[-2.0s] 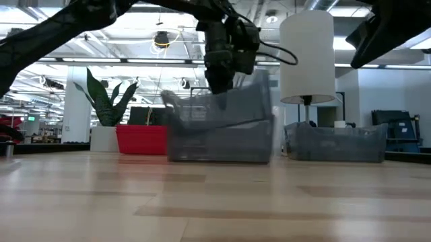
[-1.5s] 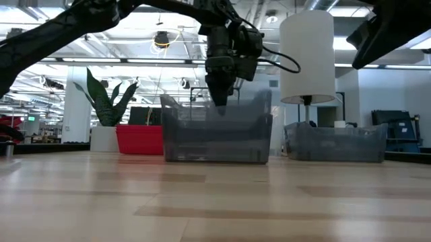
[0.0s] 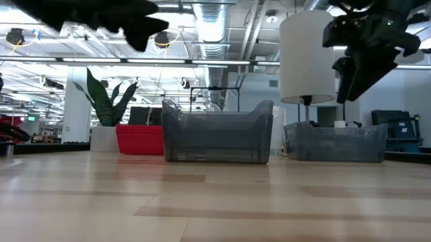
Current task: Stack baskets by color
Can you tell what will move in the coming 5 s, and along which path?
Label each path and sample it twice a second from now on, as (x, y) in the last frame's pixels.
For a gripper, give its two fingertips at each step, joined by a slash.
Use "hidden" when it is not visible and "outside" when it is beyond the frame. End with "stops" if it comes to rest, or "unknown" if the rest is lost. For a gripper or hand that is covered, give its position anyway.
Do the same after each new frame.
translucent grey basket: (218, 129) (218, 129) (218, 129) (218, 129) (218, 129) (218, 129) (228, 129) (241, 129) (249, 130) stops
translucent grey basket: (218, 141) (218, 141) (218, 141) (218, 141) (218, 141) (218, 141) (228, 141) (241, 142) (248, 142) stops
translucent grey basket: (335, 143) (335, 143) (335, 143) (346, 143) (350, 114) (276, 60) (254, 66) (250, 88) (252, 96) (251, 112) (251, 118)
robot's left gripper: (169, 24)/(159, 10) (151, 49)/(141, 38) (149, 49)/(136, 39) (141, 78)/(131, 74) (142, 68)/(132, 61) (142, 68)/(132, 60) (141, 68)/(132, 60) (141, 67)/(132, 60) (141, 67)/(132, 59) (141, 66)/(130, 58) (142, 63)/(132, 55)
robot's right gripper: (350, 101)/(339, 103) (346, 104)/(335, 105) (345, 135)/(337, 132) (346, 144)/(344, 143) (354, 117)/(354, 117) (285, 38)/(285, 38) (219, 66)/(219, 66) (242, 82)/(242, 82) (250, 87)/(250, 87) (253, 100)/(252, 101) (260, 82)/(255, 86)

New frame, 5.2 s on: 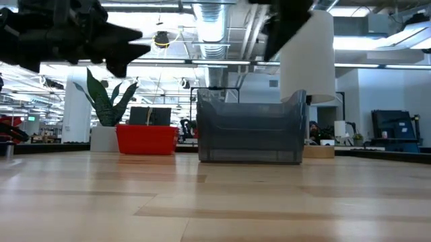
robot's left gripper: (150, 49)/(142, 37) (146, 34)/(140, 21) (132, 39)/(126, 26) (126, 61)/(123, 50) (120, 65)/(116, 55) (120, 67)/(115, 58) stops
robot's right gripper: (270, 57)/(263, 64) (305, 1)/(295, 16) (319, 17)/(313, 25) (326, 57)/(325, 58) (341, 77)/(340, 77) (343, 86)/(343, 87) stops

